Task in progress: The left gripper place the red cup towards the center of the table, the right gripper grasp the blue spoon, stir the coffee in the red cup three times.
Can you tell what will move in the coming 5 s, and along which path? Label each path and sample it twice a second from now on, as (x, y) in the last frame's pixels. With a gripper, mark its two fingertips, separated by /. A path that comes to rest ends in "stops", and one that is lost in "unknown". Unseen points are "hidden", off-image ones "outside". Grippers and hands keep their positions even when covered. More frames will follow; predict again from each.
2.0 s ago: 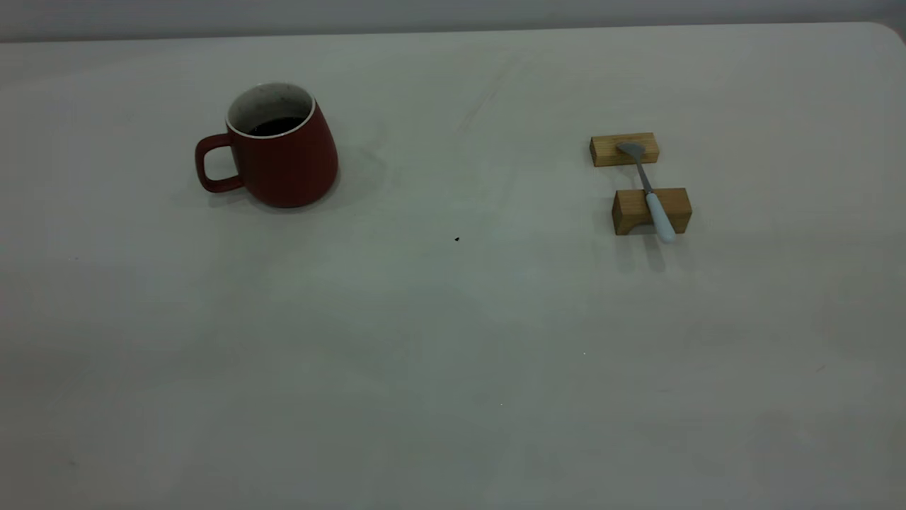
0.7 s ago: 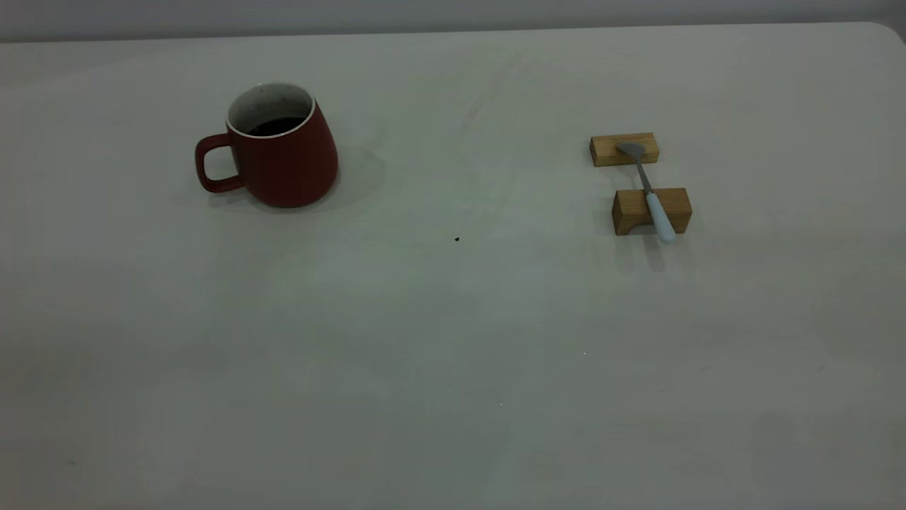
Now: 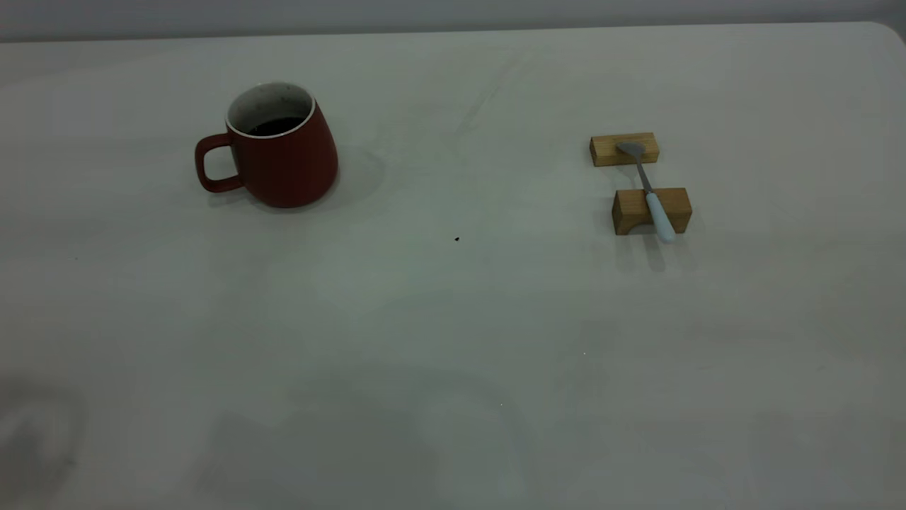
red cup: (273, 146) (273, 146) (273, 146) (273, 146) (275, 146) (322, 148) (396, 156) (429, 160) stops
robot's left gripper: outside outside (124, 93)/(151, 130) (180, 128)/(201, 163) (226, 135)/(234, 176) (275, 137)/(274, 181) (353, 143)/(354, 188) (383, 146)/(387, 192) (369, 3)/(388, 48) outside outside

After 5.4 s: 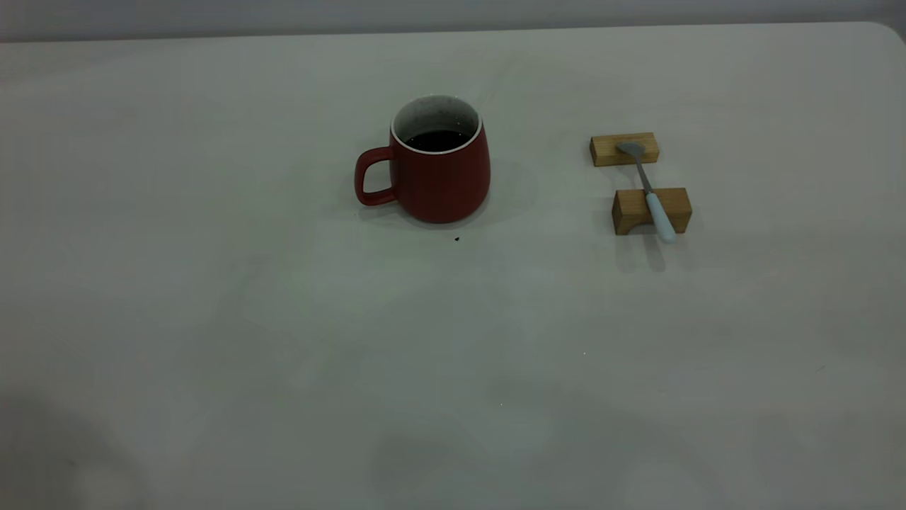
robot's right gripper: outside outside outside outside outside outside outside (815, 6)/(867, 25) (700, 113)/(748, 120) (662, 174)/(711, 171) (648, 216)/(705, 211)

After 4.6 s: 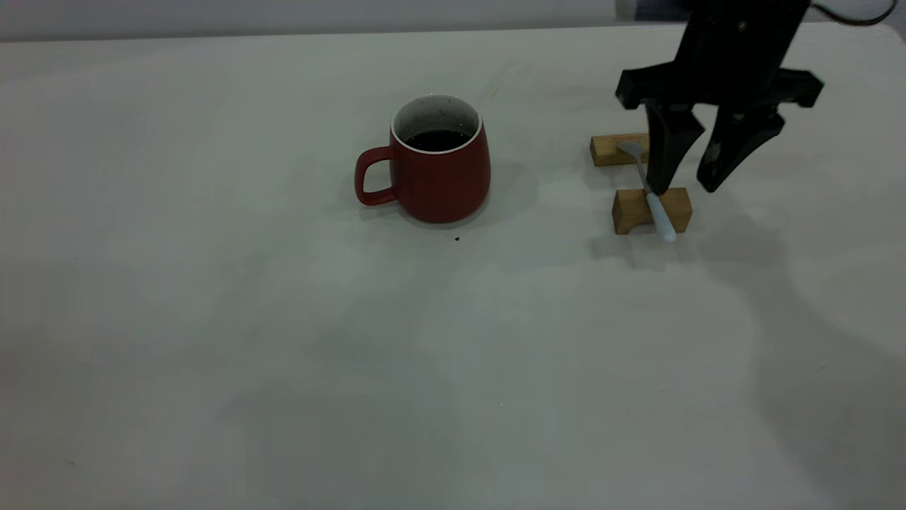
blue-handled spoon: (648, 193) (648, 193) (648, 193) (648, 193) (657, 182) (578, 74) hidden hidden (418, 45) (408, 99) (406, 109)
robot's right gripper: (657, 184)/(704, 181) (646, 216)/(704, 212) (632, 222)/(688, 221) (632, 245)/(687, 243) (655, 245)/(668, 245) (568, 119)/(583, 126) outside outside outside (391, 60)/(390, 70) (369, 50)/(368, 61)

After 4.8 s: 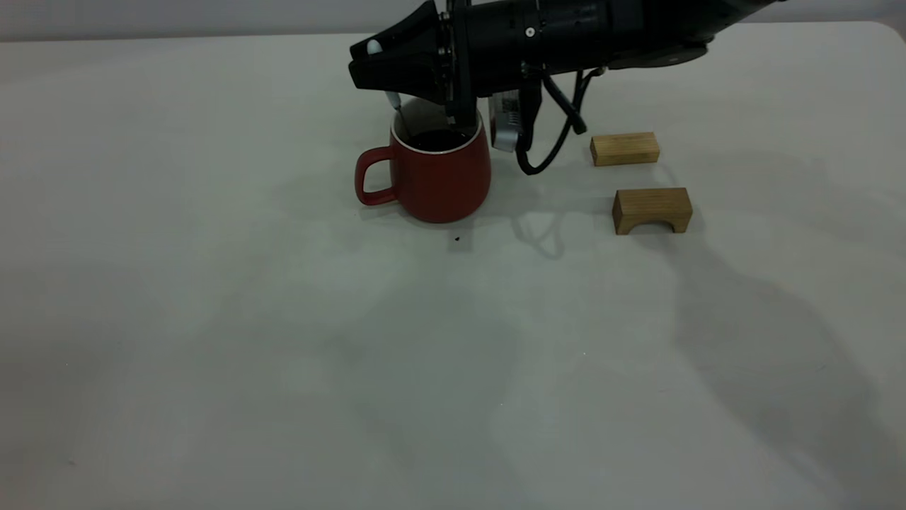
blue-handled spoon: (399, 112) (420, 104) (441, 95) (424, 104) (443, 107) (438, 111) (415, 114) (431, 150) (449, 162) (445, 163) (442, 164)
robot's right gripper: (360, 61)/(359, 72) (428, 53)/(427, 63) (387, 46)/(385, 56) (408, 61)/(407, 72) (412, 43)/(411, 54) (386, 54)/(385, 65) (385, 63)/(383, 73) (386, 88)/(397, 132) (481, 157)/(527, 187) outside outside

